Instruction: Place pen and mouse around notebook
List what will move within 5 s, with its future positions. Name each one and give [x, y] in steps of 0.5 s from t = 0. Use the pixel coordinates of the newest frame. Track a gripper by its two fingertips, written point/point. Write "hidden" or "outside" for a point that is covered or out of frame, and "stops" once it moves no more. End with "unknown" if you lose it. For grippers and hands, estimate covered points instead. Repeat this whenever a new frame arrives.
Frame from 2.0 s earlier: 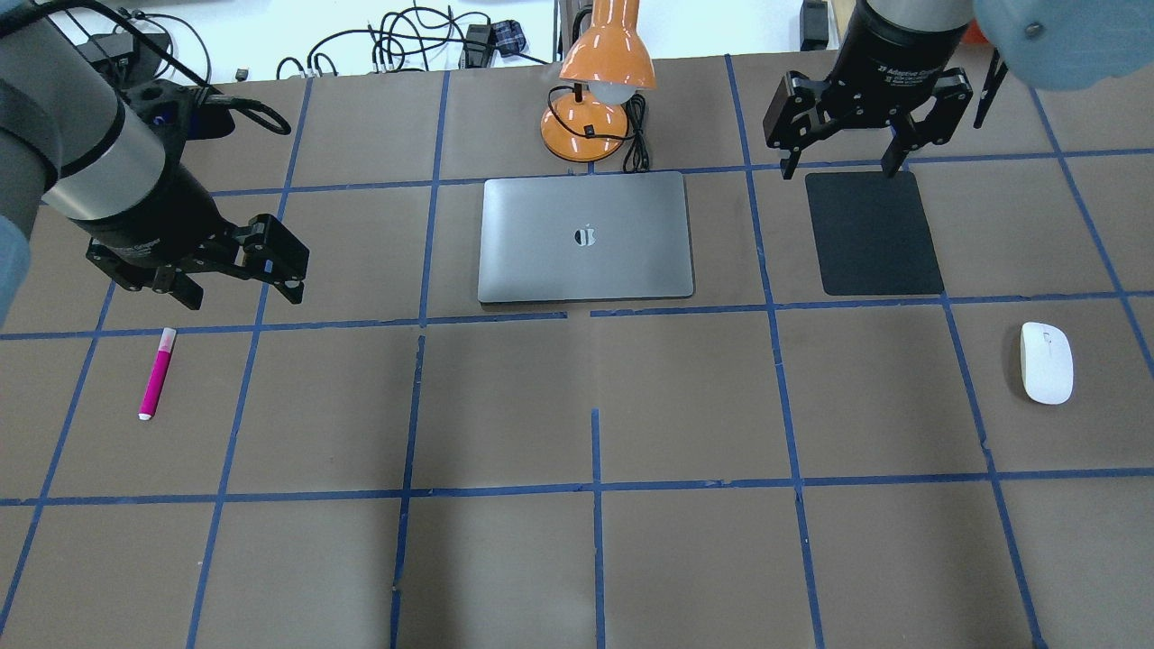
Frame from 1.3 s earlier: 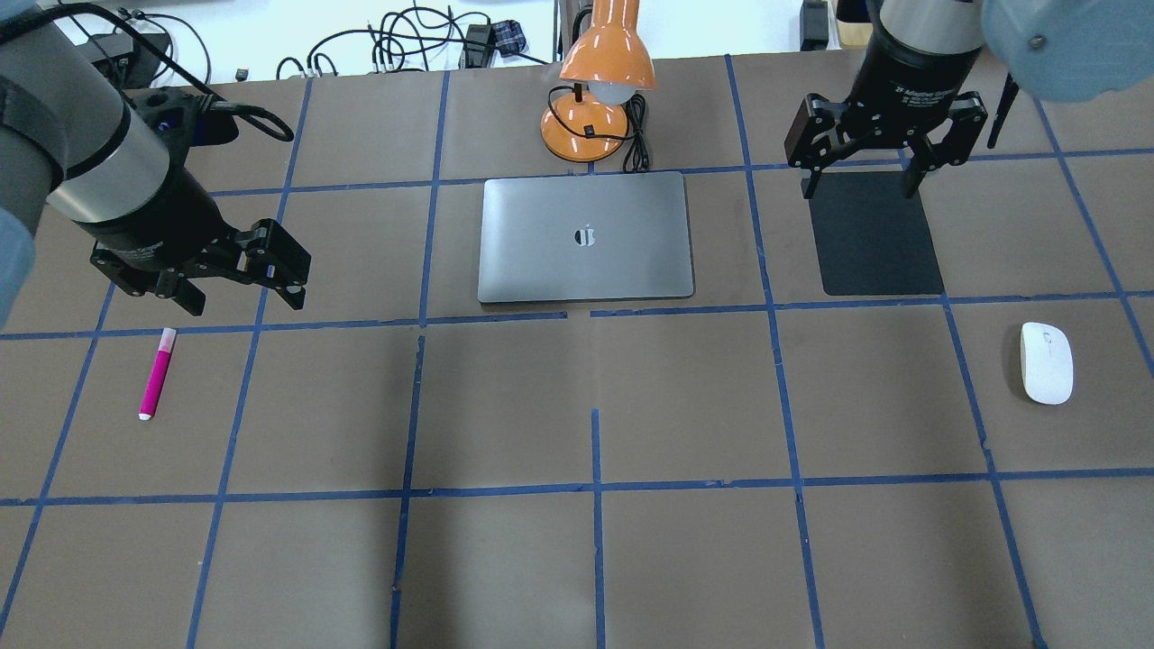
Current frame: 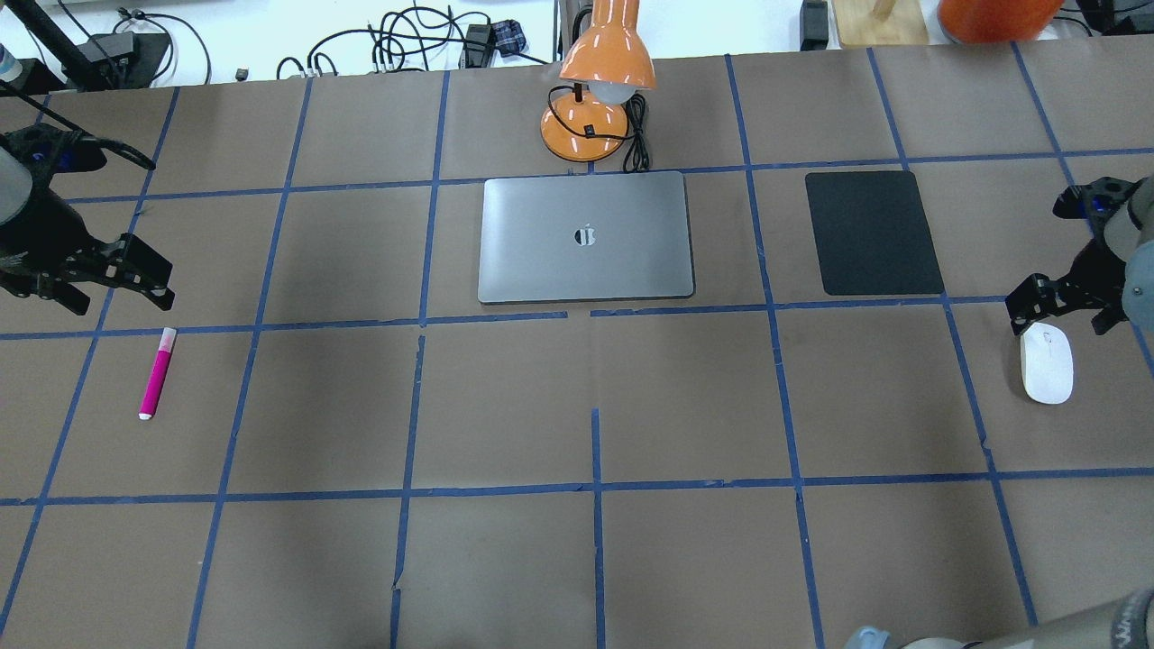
pink marker pen: [157, 373] [157, 373] [157, 373] [157, 373] [157, 373] [156, 374] [153, 375] [156, 365] [168, 319] [180, 272] [328, 261]
white computer mouse: [1046, 362] [1047, 362] [1049, 361] [1051, 361] [1032, 300] [985, 243] [883, 235] stops
robot's left gripper: [87, 311]/[165, 307] [93, 331]/[162, 331] [99, 350]/[163, 348] [104, 365]/[165, 361] [109, 374]/[168, 370] [125, 381]/[168, 376] [142, 383]/[161, 381] [146, 381]/[156, 380] [117, 361]/[129, 358] [176, 282]/[189, 278] [328, 258]/[337, 250]
robot's right gripper: [1018, 327]/[1094, 327] [1010, 344]/[1082, 345] [1007, 351]/[1073, 352] [1020, 350]/[1067, 351] [1021, 269]/[1070, 267] [892, 212]/[936, 209] [857, 229]/[898, 227] [838, 197]/[902, 191] [821, 166]/[901, 158] [820, 168]/[914, 162] [798, 172]/[891, 173]

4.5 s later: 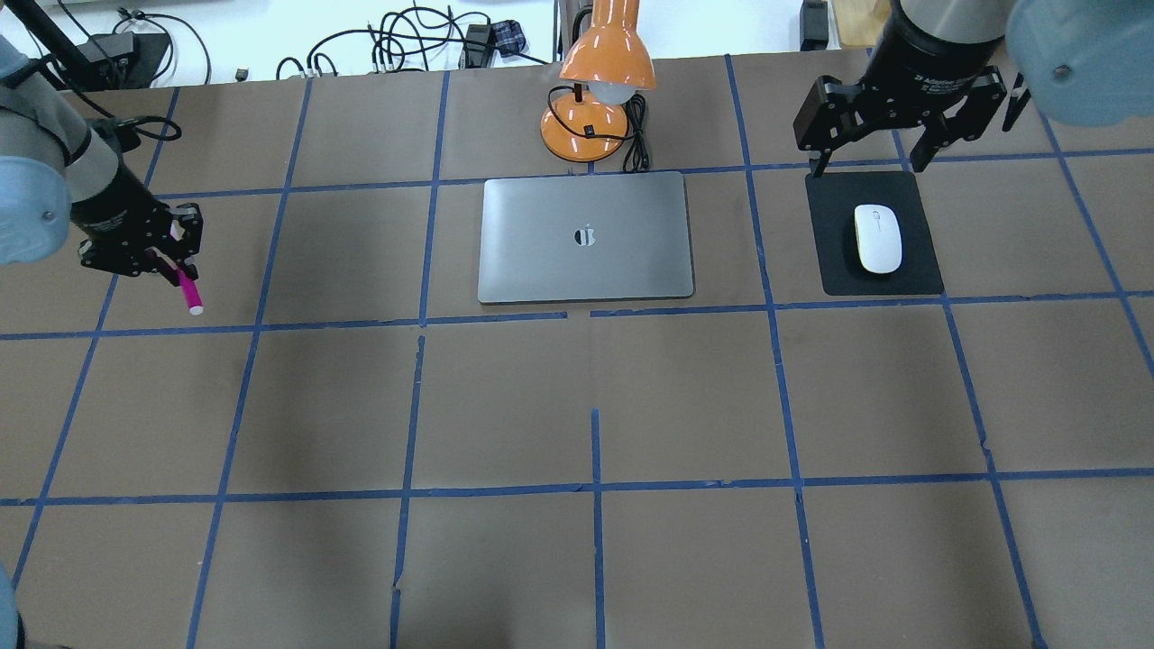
pink marker pen: [180, 270] [335, 260] [447, 276] [512, 302] [564, 327] [578, 336] [591, 348] stops
robot's left gripper: [182, 281]/[194, 276] [334, 258]/[344, 250] [457, 287]/[464, 277] [539, 322]/[544, 311] [570, 340]/[573, 329] [594, 349]/[595, 339] [597, 356]/[599, 346] [597, 361]/[599, 348] [586, 368]/[609, 313] [544, 320]/[599, 281] [457, 279]/[522, 258]
robot's right gripper: [819, 168]/[912, 163] [797, 172]/[890, 174] [792, 180]/[885, 184] stops

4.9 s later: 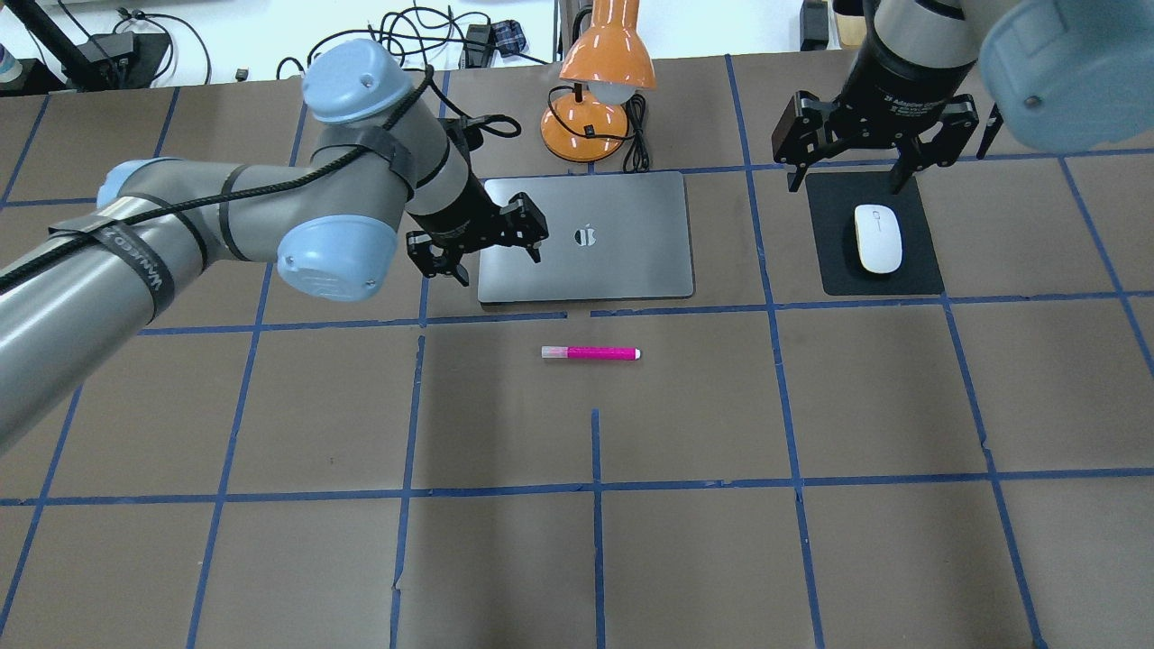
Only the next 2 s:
robot's left gripper: [470, 282]/[534, 260] [339, 266]/[410, 254] [275, 264]/[354, 253] [251, 279]/[336, 268] [244, 293]/[332, 282]

